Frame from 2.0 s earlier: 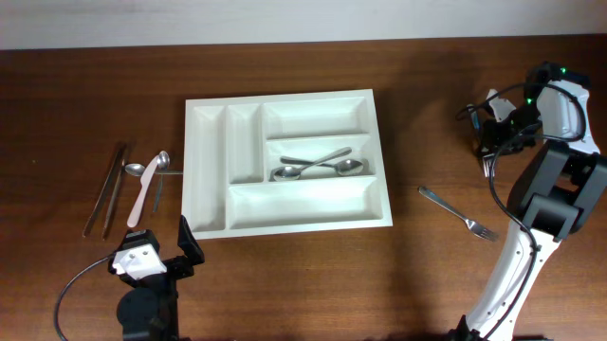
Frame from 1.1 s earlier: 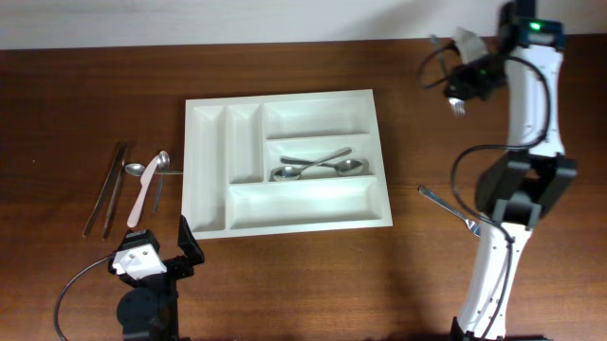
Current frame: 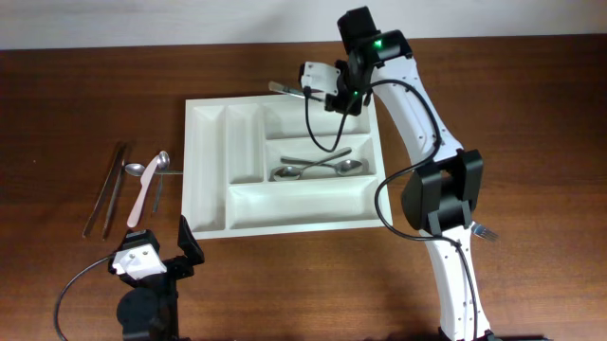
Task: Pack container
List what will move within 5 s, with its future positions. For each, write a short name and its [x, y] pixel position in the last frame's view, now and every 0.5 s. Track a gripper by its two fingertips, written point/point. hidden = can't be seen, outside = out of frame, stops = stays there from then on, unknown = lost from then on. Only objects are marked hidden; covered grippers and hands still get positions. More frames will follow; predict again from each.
metal fork: [311, 97] [311, 107] [312, 118] [312, 124] stops
robot's right gripper: [328, 107]/[329, 101] [328, 111]/[330, 95] [355, 75]/[373, 55] [454, 100]/[481, 98] [470, 105]/[495, 106] [463, 138]/[487, 139] [465, 165]/[492, 168] [485, 195]/[507, 209] [489, 220]/[505, 239] [485, 219]/[496, 233] [478, 228]/[487, 239]

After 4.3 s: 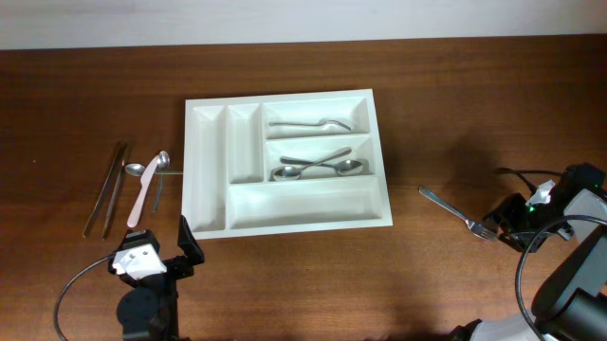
metal fork: [458, 213] [455, 205] [452, 197] [450, 189] [453, 176] [451, 159] [441, 138] [421, 108] [386, 100] [359, 108] [333, 115]
robot's right gripper: [484, 219]/[499, 236] [480, 225]/[491, 238] [476, 225]/[476, 225] [481, 211]/[482, 212] [486, 193]/[486, 193] [479, 173]/[479, 173] [473, 148]/[473, 148] [460, 119]/[460, 119] [415, 111]/[415, 111] [382, 113]/[382, 113] [367, 118]/[367, 118]

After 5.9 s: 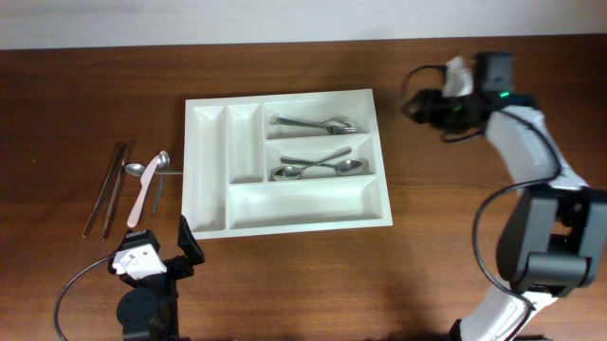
robot's left gripper: [132, 232]/[181, 218] [132, 232]/[181, 218] [129, 233]/[179, 218] [106, 210]/[160, 192] [104, 147]/[160, 136] [155, 142]/[203, 137] [92, 168]/[145, 157] [93, 198]/[132, 193] [96, 206]/[129, 201] [112, 215]/[141, 212] [120, 208]/[148, 207]
robot's right gripper: [412, 108]/[434, 116] [477, 106]/[522, 117] stops

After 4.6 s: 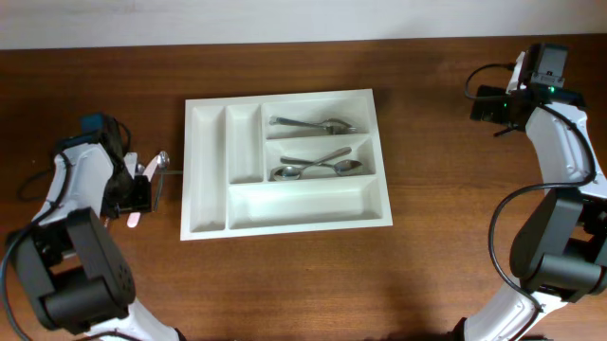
pale pink plastic knife: [143, 191] [143, 191] [143, 191] [143, 191] [144, 191] [143, 191] [139, 189] [143, 177] [144, 142] [164, 120] [204, 114]
robot's left gripper: [116, 217]/[144, 214] [124, 209]/[151, 208] [129, 208]/[155, 209] [120, 212]/[146, 212] [127, 214]/[147, 214] [133, 216]/[144, 216] [136, 215]/[139, 215] [142, 199]/[147, 199] [135, 172]/[142, 172] [160, 140]/[167, 140] [208, 133]/[214, 133]

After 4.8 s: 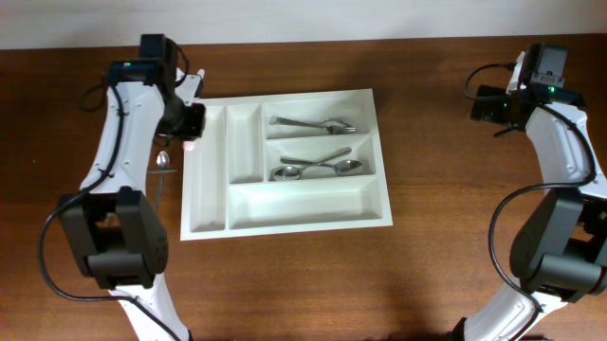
pale pink plastic knife: [194, 110] [218, 120] [237, 129] [240, 137] [245, 147] stops
robot's left gripper: [190, 136]/[196, 136] [231, 134]/[238, 134] [236, 156]/[242, 155] [235, 158]/[245, 156] [224, 155]/[244, 151] [122, 154]/[147, 142] [99, 150]/[126, 144] [112, 160]/[137, 157] [116, 155]/[131, 153] [118, 154]/[129, 153] [126, 154]/[137, 152]

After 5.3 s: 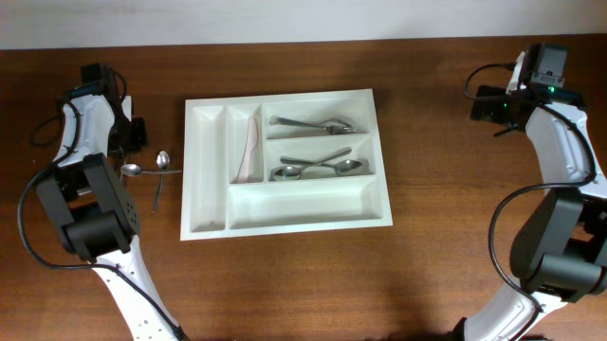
long metal tongs: [114, 189] [115, 189] [126, 190] [120, 180] [129, 136] [237, 148] [270, 178] [291, 197] [310, 201] [313, 206] [313, 206]
small metal spoon: [151, 171] [152, 171] [167, 171] [167, 171] [167, 171] [167, 171] [167, 171] [167, 171] [167, 171] [167, 171] hidden
robot's left gripper: [127, 152]/[136, 151] [130, 153]/[136, 152] [132, 153]/[132, 153] [122, 155]/[122, 155] [147, 92]/[147, 92] [291, 120]/[291, 120] [335, 165]/[335, 165] [332, 197]/[332, 197] [355, 197]/[355, 210] [351, 170]/[352, 184] [233, 99]/[246, 109]

